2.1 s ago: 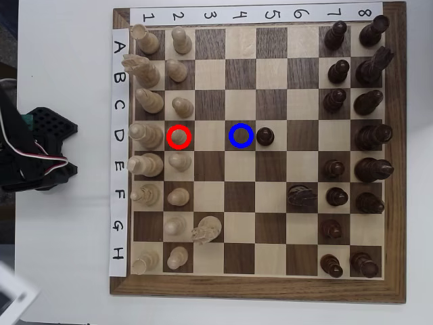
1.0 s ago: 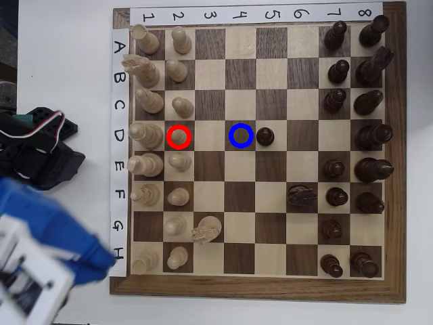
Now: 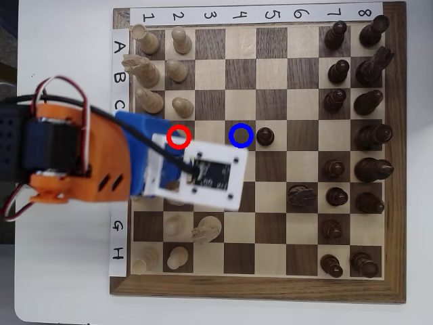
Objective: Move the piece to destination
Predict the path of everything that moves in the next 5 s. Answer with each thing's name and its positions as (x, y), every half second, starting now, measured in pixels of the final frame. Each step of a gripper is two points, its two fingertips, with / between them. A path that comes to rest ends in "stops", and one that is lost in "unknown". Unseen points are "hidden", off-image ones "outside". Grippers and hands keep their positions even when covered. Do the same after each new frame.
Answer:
gripper: (189, 150)/(189, 151) (167, 130)/(167, 131) (157, 121)/(157, 126) (167, 120)/(166, 131) (173, 123)/(173, 134) (173, 124)/(172, 134) (172, 125)/(171, 135) (172, 124)/(172, 136) (176, 124)/(176, 135) (175, 124)/(175, 131) (172, 124)/(171, 131)

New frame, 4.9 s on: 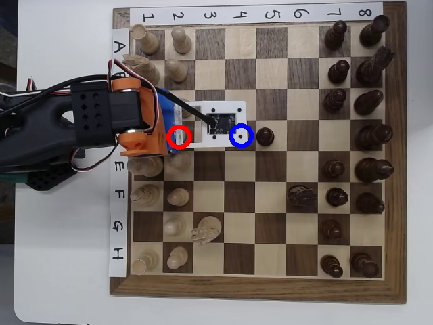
light wooden pawn: (178, 137) (178, 137) (180, 135) (183, 127) (216, 124) (238, 127) (239, 133) stops
gripper: (173, 124)/(173, 131) (174, 125)/(173, 132) (179, 124)/(178, 132) (188, 117)/(188, 125) (218, 112)/(218, 120) (248, 116)/(247, 124) (234, 122)/(233, 129) (235, 124)/(234, 131) (238, 126)/(238, 133) (242, 126)/(241, 138) (236, 122)/(234, 141)

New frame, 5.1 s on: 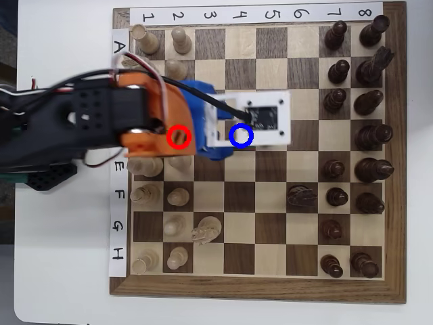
gripper: (232, 117)/(230, 138) (207, 110)/(207, 118) (148, 217)/(148, 218) (13, 324)/(12, 324) outside (23, 272)/(23, 272) (39, 256)/(39, 257) (43, 255)/(43, 255) (42, 257)/(42, 257) stops

